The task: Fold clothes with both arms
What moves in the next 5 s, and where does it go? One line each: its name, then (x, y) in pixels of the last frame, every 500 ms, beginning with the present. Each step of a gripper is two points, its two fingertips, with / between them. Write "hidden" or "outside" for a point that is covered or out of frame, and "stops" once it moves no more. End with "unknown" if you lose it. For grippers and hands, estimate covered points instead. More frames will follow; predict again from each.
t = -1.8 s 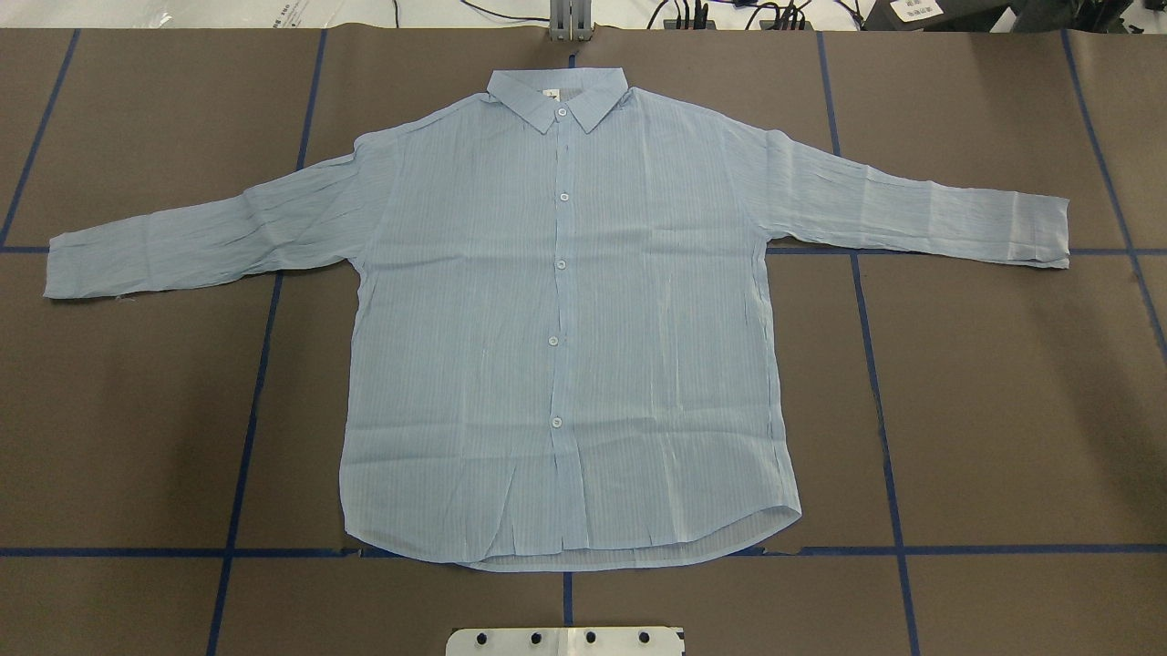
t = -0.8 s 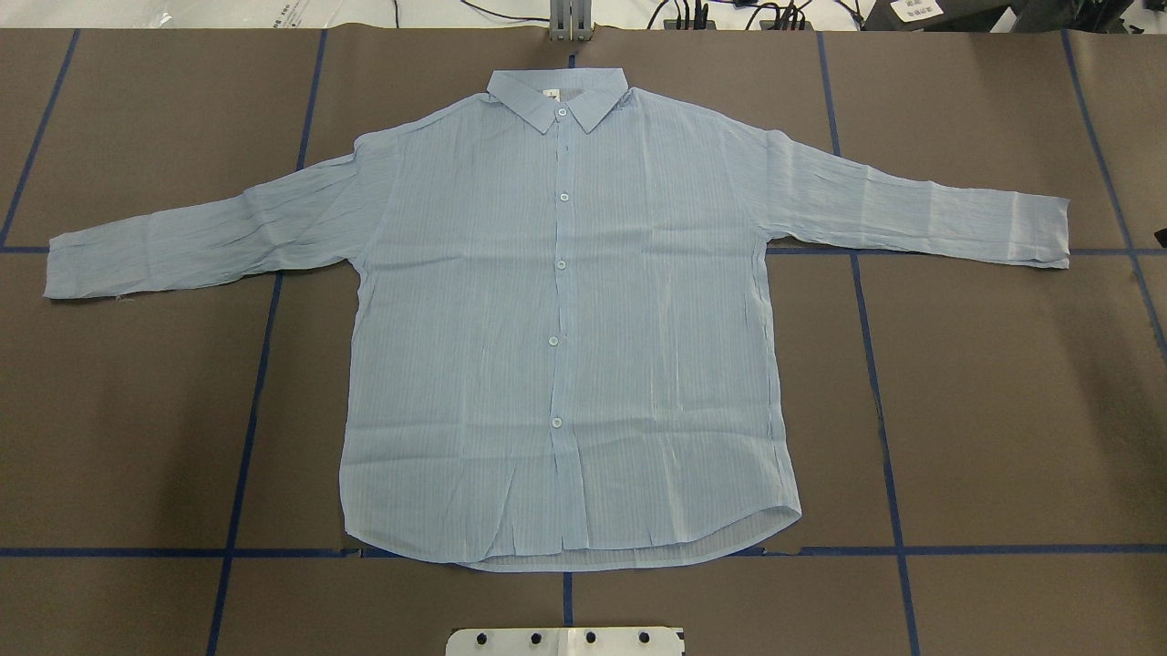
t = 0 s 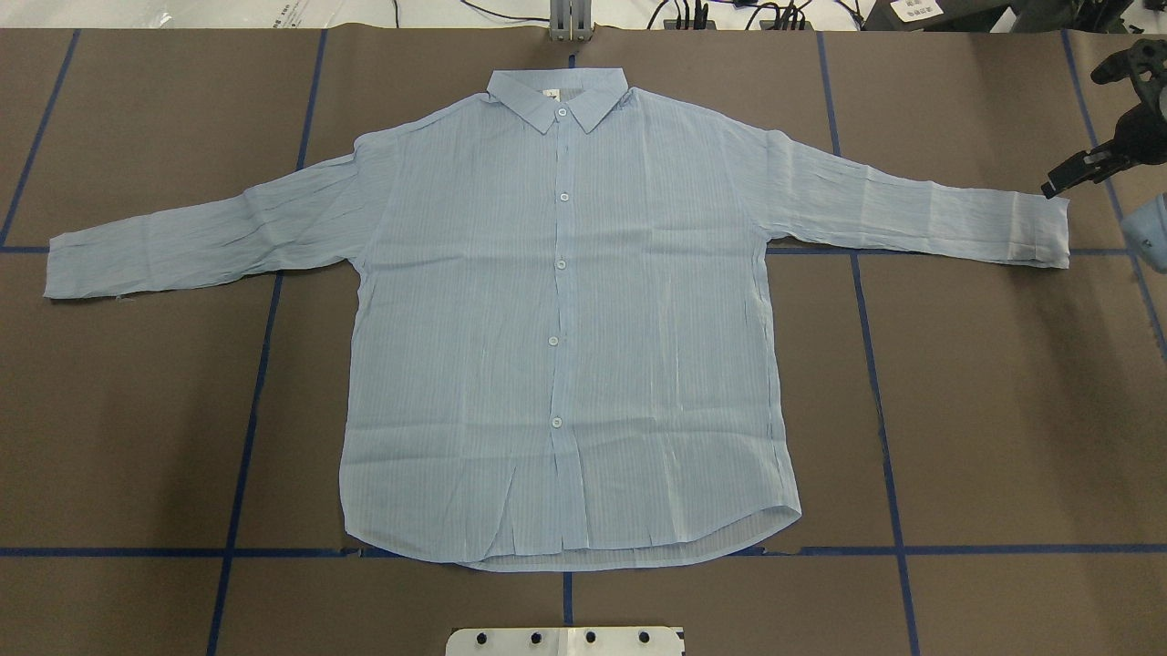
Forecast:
light blue shirt: (562, 315) (562, 315) (562, 315) (562, 315) (562, 315) (562, 315) (555, 317) (535, 322) (527, 324) stops
robot's right gripper: (1046, 193)/(1090, 178) (1049, 202)/(1082, 187) (1055, 210)/(1082, 196) (1058, 207)/(1072, 200) (1058, 197)/(1058, 197) (1041, 182)/(1041, 182) (946, 178)/(946, 178) (711, 204)/(711, 204) (514, 150)/(514, 150) (447, 159)/(447, 159) (429, 188)/(433, 189)

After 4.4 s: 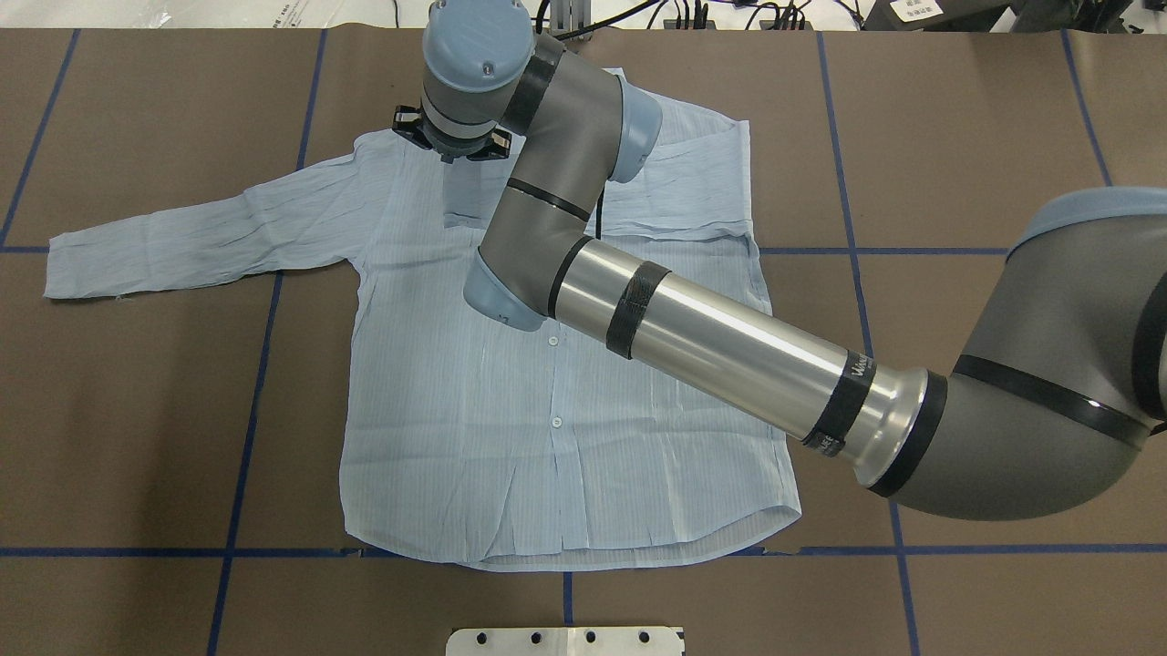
robot's left gripper: outside outside outside outside outside/(5, 283) outside/(38, 275) (8, 291)/(54, 284) (26, 294)/(68, 289) (42, 297)/(71, 293) (62, 295)/(62, 295) (125, 229)/(125, 229)
robot's right gripper: (449, 156)/(449, 156) (436, 186)/(436, 186) (365, 176)/(415, 190) (374, 172)/(443, 195) (434, 180)/(499, 202) (482, 192)/(544, 213) (492, 196)/(554, 216) (505, 203)/(566, 222) (537, 213)/(597, 230) (541, 215)/(601, 232) (576, 213)/(636, 227)

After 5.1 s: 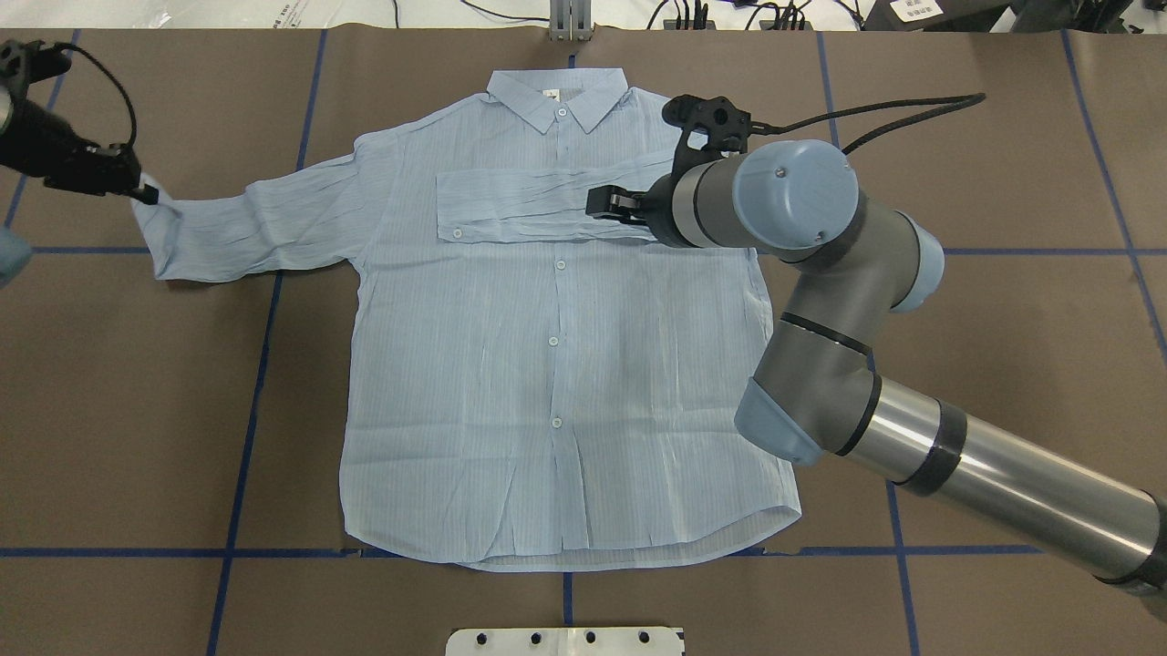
light blue shirt: (538, 326) (554, 329) (565, 334) stops
robot's left gripper: (161, 203)/(161, 203) (393, 170)/(393, 170) (592, 180)/(592, 180) (680, 197)/(681, 197) (684, 213)/(714, 198) (637, 234)/(696, 203) (519, 261)/(572, 237) (480, 267)/(532, 246) stops
robot's right gripper: (599, 210)/(659, 223) (683, 192)/(747, 204) (753, 197)/(817, 209) (807, 201)/(873, 211) (823, 210)/(889, 220) (807, 263)/(871, 277) (769, 390)/(833, 411) (753, 478)/(815, 504) (757, 488)/(812, 515) (764, 493)/(818, 519) (763, 497)/(813, 522)

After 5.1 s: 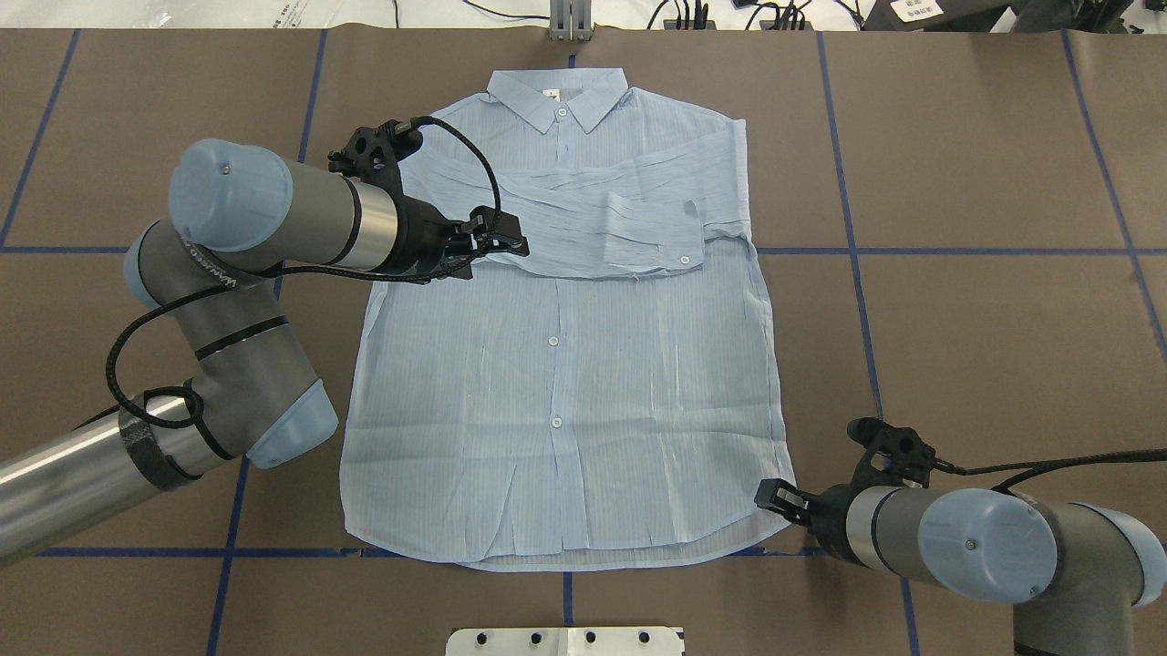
robot's left gripper: (474, 269)/(525, 248) (473, 270)/(525, 249) (473, 270)/(524, 249) (473, 270)/(525, 249) (412, 303)/(462, 282) (373, 392)/(427, 368) (352, 467)/(409, 443) (346, 517)/(400, 492) (340, 528)/(389, 504) (363, 520)/(371, 516) (368, 530)/(368, 530)
robot's right gripper: (762, 499)/(811, 523) (770, 505)/(799, 520) (787, 509)/(787, 509) stops

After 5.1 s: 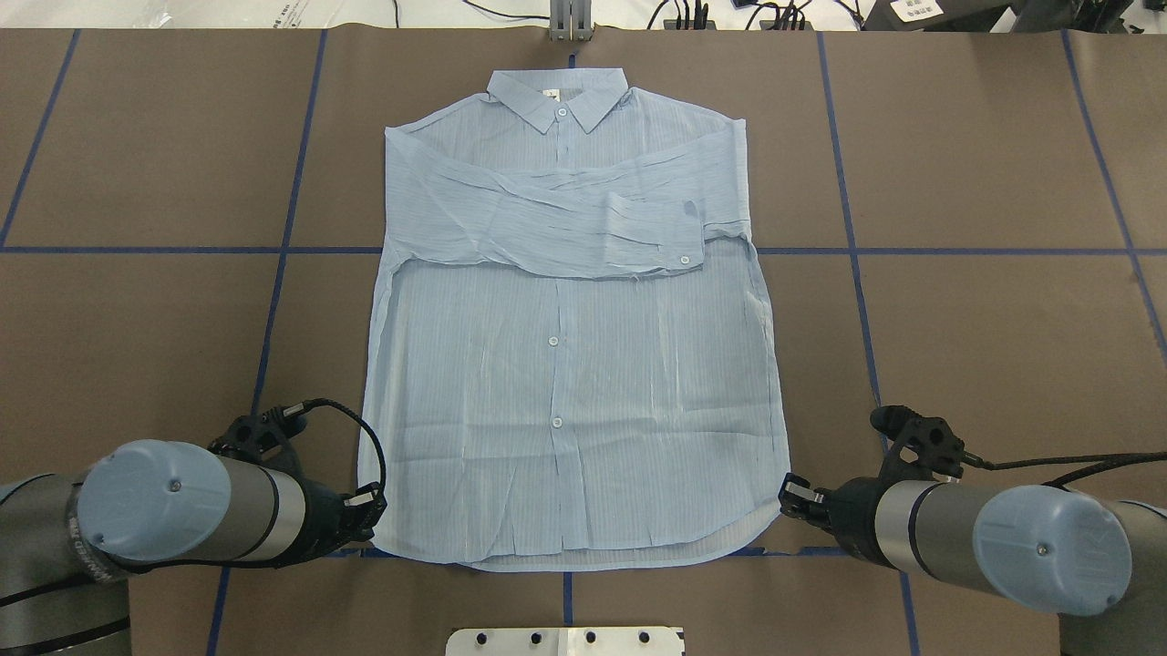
light blue shirt: (569, 335) (566, 315) (563, 267) (562, 230) (560, 215) (562, 202) stops
robot's left gripper: (369, 527)/(369, 527) (372, 427)/(372, 427) (344, 310)/(344, 310) (343, 212)/(343, 212) (348, 149)/(348, 149) (357, 116)/(357, 116) (369, 111)/(369, 111) (378, 116)/(378, 116) (380, 122)/(380, 122) (377, 127)/(386, 118) (372, 119)/(383, 107)
robot's right gripper: (786, 503)/(786, 503) (795, 446)/(795, 446) (781, 366)/(781, 366) (763, 264)/(763, 264) (772, 193)/(772, 193) (765, 143)/(765, 143) (762, 129)/(762, 129) (764, 119)/(764, 119) (759, 118)/(759, 118) (758, 127)/(758, 127) (752, 123)/(762, 133)

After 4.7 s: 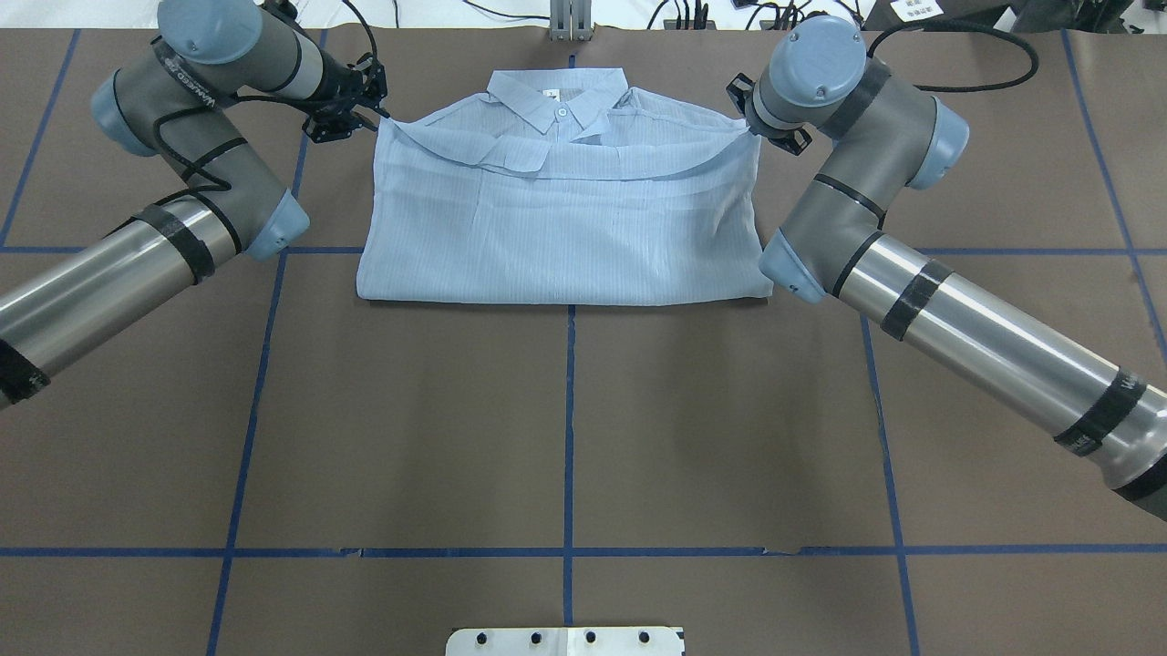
light blue shirt: (563, 200) (563, 200) (563, 200) (563, 200) (563, 200) (563, 200) (568, 205) (615, 257) (679, 346) (688, 376) (698, 406)
robot's left gripper: (375, 127)/(386, 115) (369, 114)/(380, 102) (362, 117)/(374, 104) (358, 120)/(370, 107) (349, 127)/(361, 114) (347, 128)/(359, 116) (348, 127)/(360, 115) (346, 129)/(357, 116) (349, 146)/(362, 133) (365, 186)/(378, 170) (391, 266)/(408, 245)
robot's right gripper: (756, 128)/(756, 128) (746, 117)/(771, 141) (750, 173)/(784, 203) (751, 254)/(787, 287) (739, 272)/(771, 302) (741, 279)/(762, 298) (752, 287)/(752, 287) (793, 383)/(793, 383) (805, 575)/(805, 575) outside (780, 514)/(850, 562)

